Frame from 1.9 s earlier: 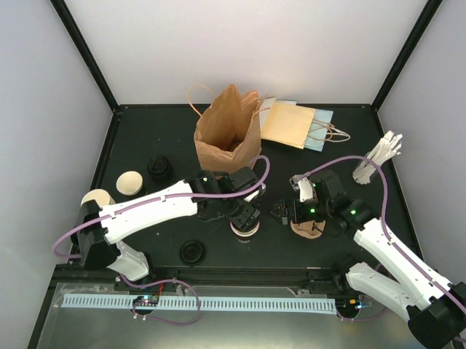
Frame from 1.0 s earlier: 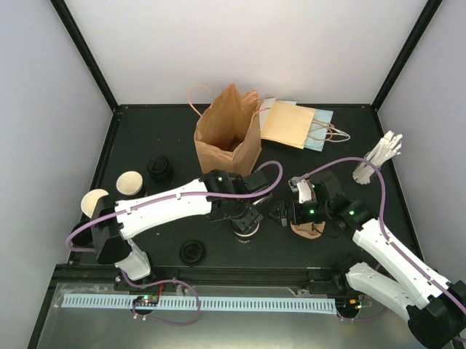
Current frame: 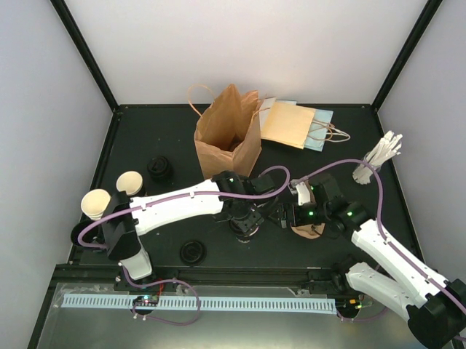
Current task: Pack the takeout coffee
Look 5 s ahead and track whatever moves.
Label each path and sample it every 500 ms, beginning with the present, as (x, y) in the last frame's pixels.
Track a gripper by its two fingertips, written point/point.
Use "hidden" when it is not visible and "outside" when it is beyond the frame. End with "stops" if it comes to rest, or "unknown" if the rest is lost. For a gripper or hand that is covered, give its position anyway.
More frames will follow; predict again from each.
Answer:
right gripper: (265, 212)/(267, 220) (263, 216)/(264, 225) (262, 216)/(263, 226) (261, 216)/(261, 227) (259, 216)/(260, 227) (257, 215)/(258, 227) (255, 215)/(256, 228) stops

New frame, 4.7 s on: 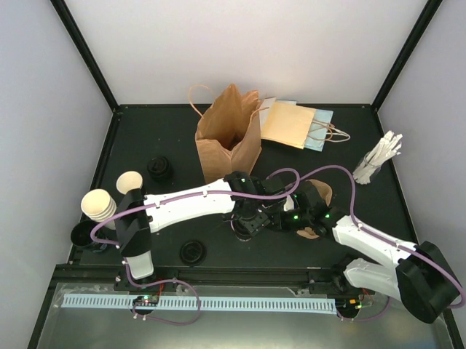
left gripper: (236, 218)/(254, 229) (235, 217)/(253, 229) (234, 217)/(252, 228) (233, 217)/(252, 228) (232, 217)/(252, 227) (232, 216)/(252, 226) (233, 215)/(252, 226) (236, 212)/(253, 225) (231, 214)/(242, 226) (226, 216)/(230, 226) (220, 218)/(218, 227)
right gripper: (252, 214)/(254, 230) (253, 214)/(255, 229) (254, 214)/(256, 228) (259, 213)/(260, 226) (262, 214)/(264, 225) (264, 214)/(266, 224) (264, 214)/(266, 224) (264, 213)/(266, 223) (261, 212)/(264, 222) (257, 210)/(262, 221) (254, 209)/(261, 220)

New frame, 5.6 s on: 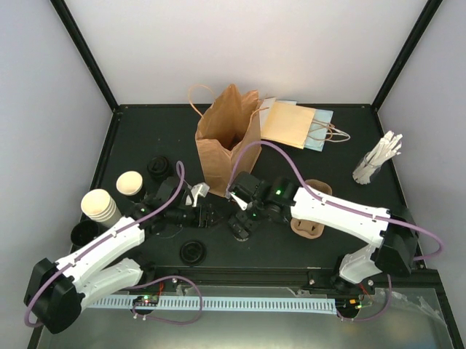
left gripper: (225, 212)/(224, 222) (228, 212)/(227, 222) (230, 212)/(229, 223) (231, 213)/(230, 225) (233, 214)/(232, 226) (234, 214)/(233, 227) (234, 214)/(233, 228) (235, 215)/(234, 229) (236, 217)/(236, 231) (238, 218)/(237, 233) (240, 221)/(237, 236)

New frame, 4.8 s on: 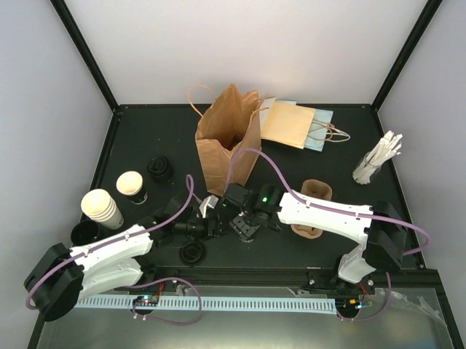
black paper coffee cup: (246, 227) (245, 226) (245, 226) (245, 225) (245, 226) (245, 231) (246, 238) (248, 235) (259, 221) (271, 212) (275, 189)
black cup lid: (246, 222) (245, 221) (245, 221) (245, 220) (245, 221) (245, 227) (246, 233) (248, 231) (260, 218) (273, 211) (282, 187)
left gripper: (239, 220)/(237, 235) (241, 223)/(238, 239) (242, 224)/(238, 241) (239, 224)/(235, 240) (229, 223)/(226, 232) (226, 217)/(224, 225) (228, 211)/(227, 220) (226, 207)/(224, 216) (210, 179)/(207, 187) (215, 132)/(211, 142) (209, 130)/(204, 140)
right gripper: (237, 220)/(254, 230) (237, 218)/(253, 229) (236, 218)/(253, 229) (236, 217)/(253, 228) (236, 218)/(253, 229) (236, 224)/(254, 234) (236, 231)/(255, 241) (239, 229)/(256, 240) (251, 216)/(267, 229) (263, 208)/(279, 221) (277, 180)/(284, 199)

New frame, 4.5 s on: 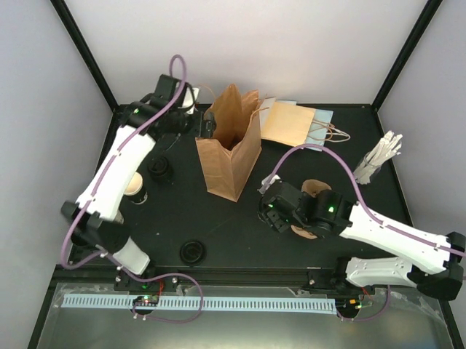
brown paper bag: (229, 142) (224, 144) (220, 149) (222, 162) (228, 177) (233, 191) (240, 201) (249, 206) (246, 211) (247, 220) (247, 225)
black paper coffee cup: (272, 212) (275, 187) (278, 156) (276, 139) (263, 169) (250, 198) (242, 216) (241, 212) (242, 212) (235, 220) (234, 219)
black cup lid: (274, 210) (282, 185) (290, 154) (288, 139) (272, 169) (256, 198) (245, 216) (243, 214) (244, 214) (237, 223) (236, 223)
brown pulp cup carrier: hidden hidden (219, 160) (216, 165) (222, 173) (228, 182) (234, 190) (242, 197) (243, 196) (247, 202) (247, 208)
left gripper: (216, 129)/(211, 139) (209, 130)/(203, 140) (206, 138)/(200, 151) (212, 157)/(204, 173) (213, 168)/(204, 183) (215, 179)/(205, 193) (218, 191)/(207, 205) (221, 207)/(210, 220) (217, 205)/(206, 220) (218, 209)/(209, 222) (218, 215)/(208, 227)
right gripper: (264, 207)/(280, 221) (278, 178)/(285, 198) (290, 145)/(287, 169) (291, 132)/(279, 155) (275, 161)/(265, 182) (259, 190)/(250, 210) (249, 208)/(240, 226) (251, 207)/(237, 223) (253, 208)/(236, 222) (247, 216)/(228, 231) (246, 217)/(226, 229)

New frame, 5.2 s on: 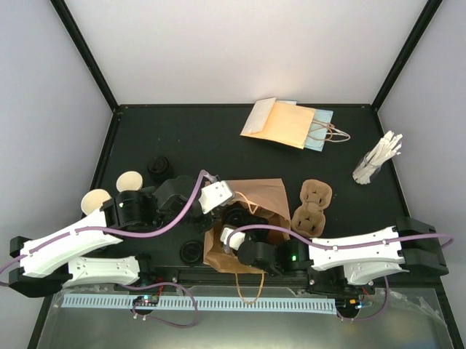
brown paper bag: (247, 226) (248, 226) (250, 228) (250, 231) (250, 233) (249, 233) (248, 233) (247, 233) (248, 232) (253, 231) (251, 207)
left gripper: (219, 219)/(209, 230) (221, 220)/(210, 232) (220, 221)/(210, 232) (219, 221)/(209, 233) (218, 223)/(208, 235) (217, 225)/(206, 237) (215, 226)/(203, 238) (213, 227)/(202, 239) (213, 225)/(202, 238) (219, 212)/(208, 227) (224, 180)/(213, 194)
right gripper: (247, 215)/(226, 226) (246, 215)/(225, 226) (246, 215)/(224, 226) (245, 215)/(224, 226) (245, 215)/(224, 226) (244, 215)/(223, 225) (244, 214)/(223, 223) (243, 213)/(222, 221) (243, 210)/(222, 219) (246, 203)/(225, 212) (244, 205)/(227, 216)

